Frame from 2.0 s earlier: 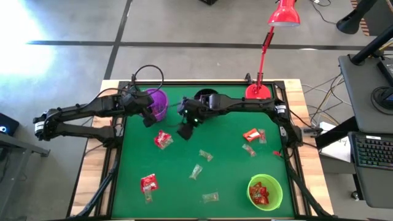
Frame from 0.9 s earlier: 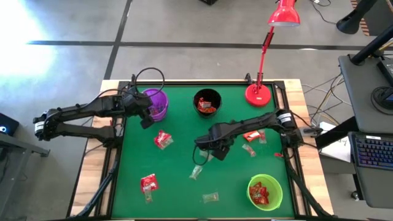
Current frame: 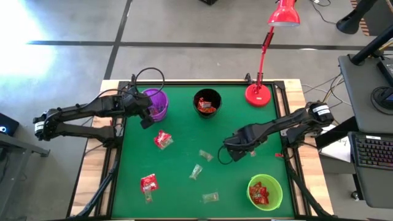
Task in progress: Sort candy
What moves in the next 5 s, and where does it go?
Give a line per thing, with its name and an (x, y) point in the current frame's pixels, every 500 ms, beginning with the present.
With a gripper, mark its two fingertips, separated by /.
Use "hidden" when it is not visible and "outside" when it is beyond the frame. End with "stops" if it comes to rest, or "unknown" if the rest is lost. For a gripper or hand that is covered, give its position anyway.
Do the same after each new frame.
clear-wrapped pink candy: (249, 150) (249, 150) (249, 150) hidden hidden (196, 122) (193, 122) (191, 126) (190, 126) (189, 125) (185, 123)
robot's left gripper: (150, 105)/(152, 108) (150, 104)/(152, 108) (150, 104)/(152, 108) (150, 107)/(152, 110) (168, 116)/(168, 120) (175, 117)/(174, 120) (186, 121)/(185, 124) (191, 123)/(189, 127) (191, 125)/(190, 128) (191, 126)/(191, 126) (187, 122)/(187, 122)
robot's right gripper: (242, 152)/(248, 147) (247, 155)/(253, 151) (249, 155)/(251, 154) (237, 154)/(237, 154) (210, 135)/(210, 135) (195, 125)/(195, 125) (193, 127)/(193, 126) (191, 131)/(191, 131) (191, 129)/(191, 129) (190, 129)/(191, 128) (190, 129)/(193, 126)

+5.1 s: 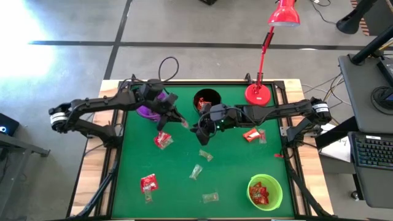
clear-wrapped pink candy: (184, 122) (169, 113) (157, 108) (155, 110) stops
robot's left gripper: (185, 121)/(185, 121) (169, 110)/(169, 110) (159, 105)/(159, 105) (156, 108)/(156, 108) (153, 104)/(154, 107) (148, 105)/(149, 108) (145, 115)/(145, 118) (148, 126)/(148, 128) (151, 139)/(151, 142) (145, 162)/(144, 166) (138, 173)/(137, 177)

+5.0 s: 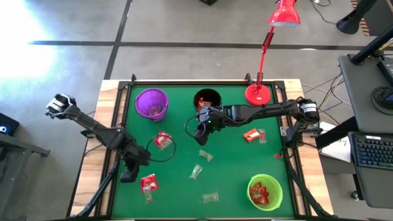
clear-wrapped brownish candy: (147, 195) (147, 195) (147, 195) hidden hidden (148, 195) (148, 196) (149, 198) hidden hidden (161, 152)
robot's left gripper: (138, 173)/(137, 177) (139, 180)/(137, 184) (153, 178)/(150, 183) (151, 186)/(148, 192) (152, 190)/(148, 195) (150, 190)/(147, 195) (150, 193)/(147, 197) (149, 198)/(148, 198) (150, 199)/(150, 199) (153, 188)/(153, 188) (157, 158)/(157, 158)
robot's right gripper: (194, 130)/(196, 127) (194, 131)/(196, 127) (197, 136)/(199, 133) (203, 141)/(204, 138) (203, 142)/(204, 139) (203, 142)/(204, 139) (203, 142)/(204, 139) (203, 142)/(204, 139) (204, 143)/(205, 140) (212, 148)/(213, 144) (217, 155)/(218, 151)

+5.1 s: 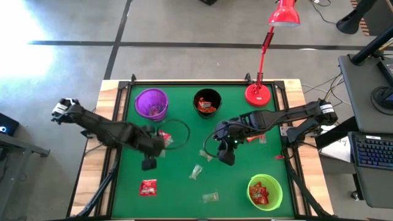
clear-wrapped brownish candy: (161, 152) (155, 115) (156, 109) stops
robot's left gripper: (157, 152)/(157, 152) (152, 116)/(152, 116) (149, 102)/(149, 102) (153, 103)/(153, 103) (150, 97)/(152, 100) (152, 88)/(154, 91) stops
robot's right gripper: (217, 154)/(218, 151) (216, 151)/(217, 147) (214, 145)/(215, 141) (212, 138)/(213, 134) (213, 133)/(216, 129) (226, 132)/(233, 129) (242, 133)/(250, 134) (247, 135)/(255, 136) (250, 136)/(257, 138) (253, 136)/(254, 136) (248, 136)/(248, 136)

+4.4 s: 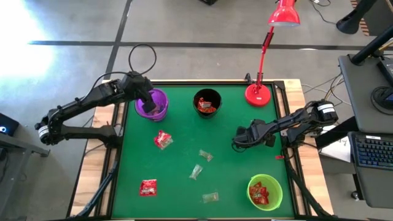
orange-red wrapped candy: hidden hidden (232, 118) (221, 105) (211, 97) (208, 106) stops
robot's left gripper: (152, 88)/(154, 92) (151, 89)/(153, 93) (151, 89)/(153, 93) (152, 89)/(153, 93) (152, 90)/(154, 93) (151, 93)/(153, 96) (149, 108)/(150, 111) (149, 120)/(149, 123) (149, 126)/(149, 130) (149, 134)/(150, 137) (156, 138)/(157, 141)
robot's right gripper: (252, 136)/(255, 137) (251, 137)/(251, 137) (231, 121)/(231, 121) (218, 103)/(219, 103) (209, 100)/(209, 100) (203, 100)/(206, 99) (193, 100)/(197, 98) (203, 116)/(207, 112) (212, 138)/(215, 133) (212, 142)/(214, 137) (209, 151)/(211, 146)

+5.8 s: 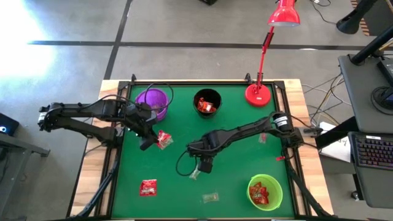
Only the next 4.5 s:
clear-wrapped pale candy: hidden hidden hidden hidden hidden (181, 126) (181, 126) (181, 125) (177, 123) (167, 117)
robot's left gripper: (158, 139)/(159, 142) (158, 139)/(158, 142) (158, 139)/(158, 142) (159, 138)/(159, 141) (170, 127)/(171, 130) (178, 125)/(178, 129) (181, 124)/(181, 128) (183, 126)/(183, 126) (180, 126)/(180, 127) (164, 115)/(164, 115)
robot's right gripper: (205, 158)/(206, 153) (206, 158)/(208, 153) (208, 157)/(208, 156) (203, 149)/(203, 149) (184, 132)/(184, 132) (183, 129)/(183, 129) (183, 129)/(183, 129) (183, 129)/(183, 129) (182, 127)/(184, 123) (184, 127)/(186, 122)

